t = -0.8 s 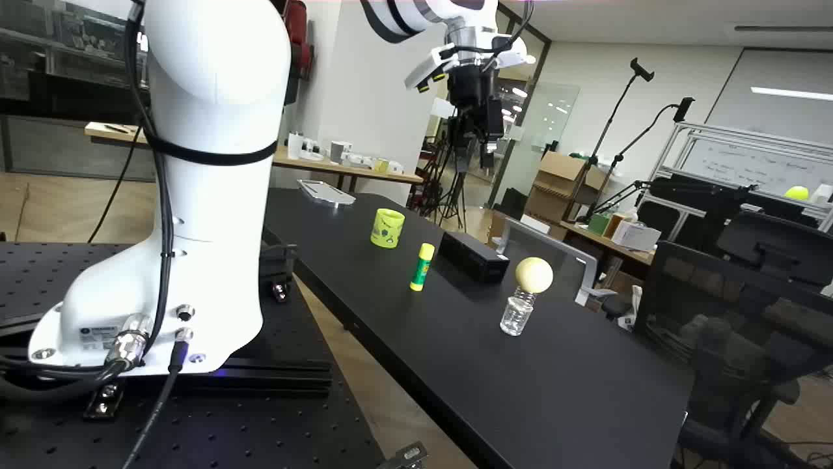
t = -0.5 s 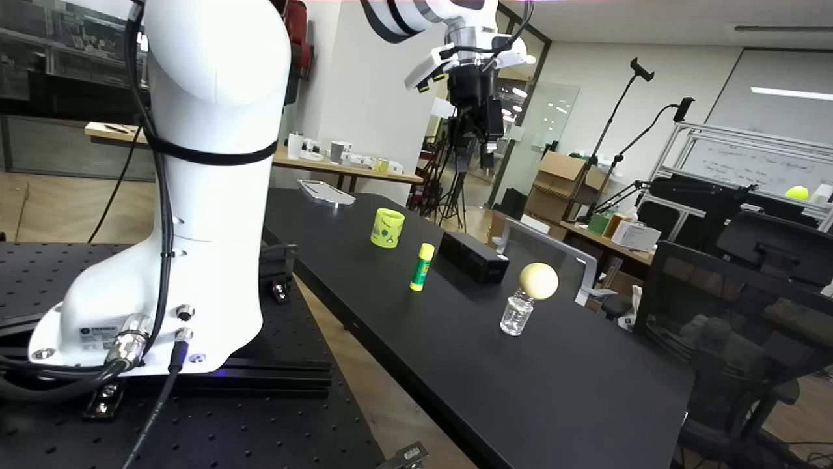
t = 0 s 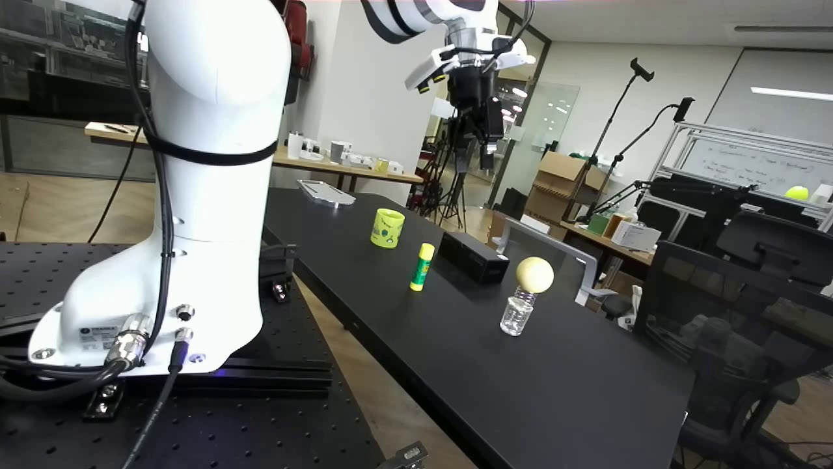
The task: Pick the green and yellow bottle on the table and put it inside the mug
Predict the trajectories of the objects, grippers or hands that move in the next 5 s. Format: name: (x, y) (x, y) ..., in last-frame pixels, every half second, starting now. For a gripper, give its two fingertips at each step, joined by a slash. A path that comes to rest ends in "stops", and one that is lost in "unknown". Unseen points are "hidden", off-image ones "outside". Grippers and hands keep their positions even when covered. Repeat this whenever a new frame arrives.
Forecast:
green and yellow bottle: (422, 267) (422, 267) (422, 267) (422, 267) (422, 267) (422, 267) (433, 248) (442, 225) (442, 213) (422, 201) (399, 202)
gripper: (488, 168)/(464, 171) (484, 192)/(462, 188) (457, 210)/(445, 201) (441, 233)/(433, 223) (431, 265)/(426, 253) (421, 273)/(419, 267) (430, 256)/(428, 252) (443, 217)/(439, 214) (443, 218)/(438, 215) (424, 203)/(419, 199) (399, 201)/(392, 197)

